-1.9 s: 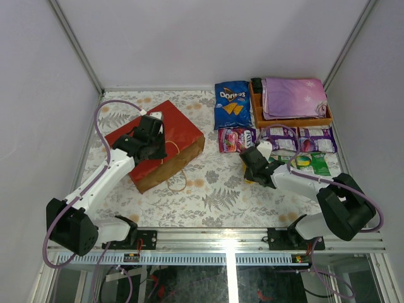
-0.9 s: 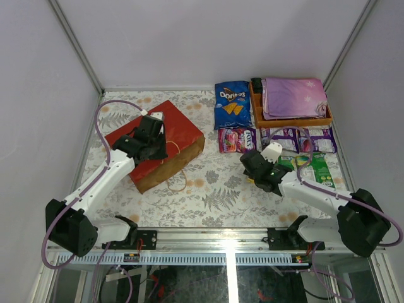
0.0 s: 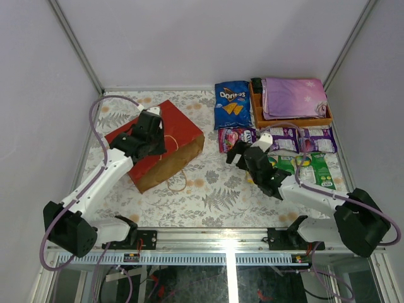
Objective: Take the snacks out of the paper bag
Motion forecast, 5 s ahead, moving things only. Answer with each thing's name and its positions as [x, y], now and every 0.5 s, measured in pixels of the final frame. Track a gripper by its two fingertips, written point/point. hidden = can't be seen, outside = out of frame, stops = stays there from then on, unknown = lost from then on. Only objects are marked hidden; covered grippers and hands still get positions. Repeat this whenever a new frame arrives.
teal Fox's candy packet: hidden [158, 150] hidden hidden hidden [158, 152] [160, 154] [179, 159] [198, 165] [209, 177] [213, 186]
robot's left gripper: [164, 148]/[164, 148] [162, 132]/[162, 132] [161, 132]/[161, 132] [161, 138]/[161, 138] [161, 141]/[161, 141] [158, 140]/[158, 140] [152, 138]/[152, 138] stops
robot's right gripper: [228, 152]/[246, 157] [169, 170]/[181, 168] [171, 156]/[182, 157] [153, 158]/[162, 164] [152, 157]/[162, 164] [160, 163]/[160, 163] [153, 154]/[153, 154] [206, 156]/[206, 156] [202, 164]/[202, 164] [226, 194]/[227, 194] [207, 178]/[228, 173]

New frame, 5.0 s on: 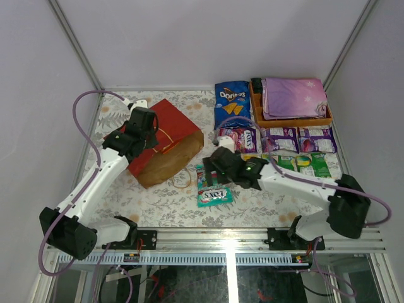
teal Fox's candy packet: [213, 186] [214, 185] [217, 177] [225, 176] stops
robot's left gripper: [151, 139]/[151, 139] [151, 140]/[151, 140] [151, 141]/[151, 141] [151, 141]/[151, 141] [151, 141]/[151, 141] [150, 141]/[150, 141] [153, 136]/[153, 136] [157, 138]/[157, 138] [159, 140]/[159, 140] [159, 140]/[159, 140] [152, 124]/[152, 124]
robot's right gripper: [208, 179]/[229, 173] [201, 188]/[221, 180] [205, 180]/[225, 175] [214, 182]/[233, 175] [214, 181]/[233, 174] [209, 176]/[229, 168] [171, 159]/[187, 161] [167, 146]/[177, 155] [168, 144]/[173, 152] [168, 144]/[168, 144] [170, 148]/[170, 148]

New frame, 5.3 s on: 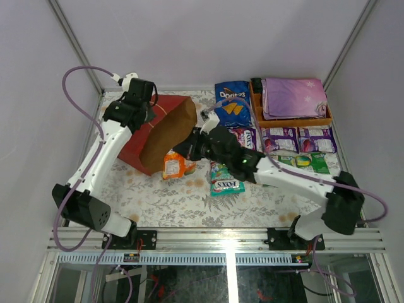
red paper bag: [155, 133] [138, 124] [124, 121] [116, 121] stops
orange Fox's candy packet: [178, 164] [183, 159] [177, 163] [173, 163] [184, 149] [191, 144] stops
robot's left gripper: [145, 115]/[145, 115] [113, 89]/[113, 89] [84, 93]/[84, 93] [68, 104]/[78, 93] [69, 105]/[86, 87] [72, 107]/[89, 90] [73, 107]/[91, 89] [77, 107]/[95, 89] stops
robot's right gripper: [174, 147]/[174, 147] [189, 142]/[189, 142] [175, 145]/[175, 145] [165, 160]/[165, 160] [198, 147]/[198, 147] [201, 138]/[217, 132] [179, 144]/[193, 136] [183, 147]/[198, 140] [183, 144]/[201, 144] [186, 142]/[203, 146] [181, 143]/[199, 145]

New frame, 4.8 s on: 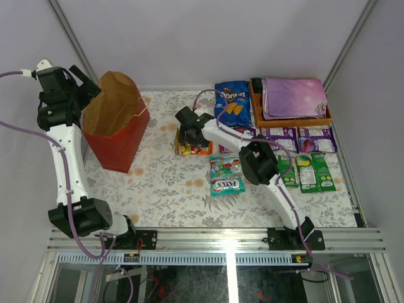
orange Fox's candy packet: [193, 141] [192, 146] [194, 153] [194, 152] [194, 152] [194, 151] [194, 147] stops
robot's left gripper: [77, 104]/[95, 86] [77, 103]/[95, 86] [77, 103]/[96, 86] [78, 103]/[97, 86] [79, 103]/[98, 87] [80, 103]/[99, 87] [107, 97]/[129, 87] [142, 102]/[168, 104] [131, 100]/[155, 100] [129, 106]/[148, 106] [138, 106]/[138, 106]
robot's right gripper: [183, 143]/[201, 146] [187, 158]/[201, 146] [191, 164]/[195, 145] [185, 133]/[204, 134] [184, 152]/[202, 156] [183, 152]/[201, 154] [182, 140]/[201, 138] [188, 109]/[209, 108] [204, 106]/[225, 107] [208, 102]/[229, 104] [209, 102]/[230, 105]

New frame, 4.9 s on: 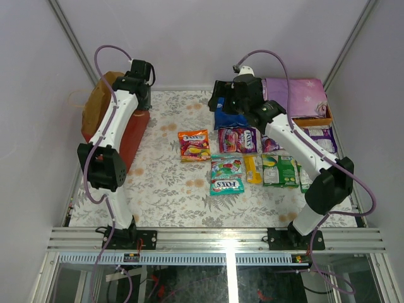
red paper bag: [115, 121] [105, 109] [106, 90] [104, 91] [100, 96] [98, 99] [98, 97] [103, 95] stops
robot's left gripper: [139, 108]/[140, 108] [133, 95]/[133, 95] [129, 75]/[129, 75] [118, 70]/[118, 70] [117, 78]/[117, 78] [117, 86]/[117, 86] [116, 82]/[116, 82] [122, 81]/[122, 81] [119, 81]/[119, 81] [118, 78]/[118, 78] [117, 75]/[117, 75]
robot's right gripper: [209, 102]/[230, 105] [207, 105]/[228, 107] [204, 108]/[225, 110] [202, 107]/[222, 108] [200, 107]/[220, 108] stops

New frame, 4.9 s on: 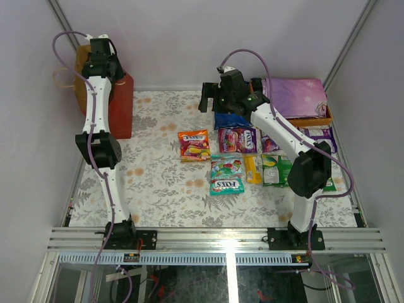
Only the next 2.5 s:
red paper bag: [105, 92] [102, 98] [102, 101] stops
robot's left gripper: [117, 74]/[117, 74] [116, 80]/[116, 80] [111, 82]/[132, 80] [92, 60]/[118, 57] [109, 71]/[135, 68] [174, 122]/[195, 126]
robot's right gripper: [199, 107]/[219, 108] [199, 107]/[219, 108] [199, 107]/[219, 108] [207, 98]/[228, 98] [215, 107]/[236, 107] [229, 124]/[251, 125]

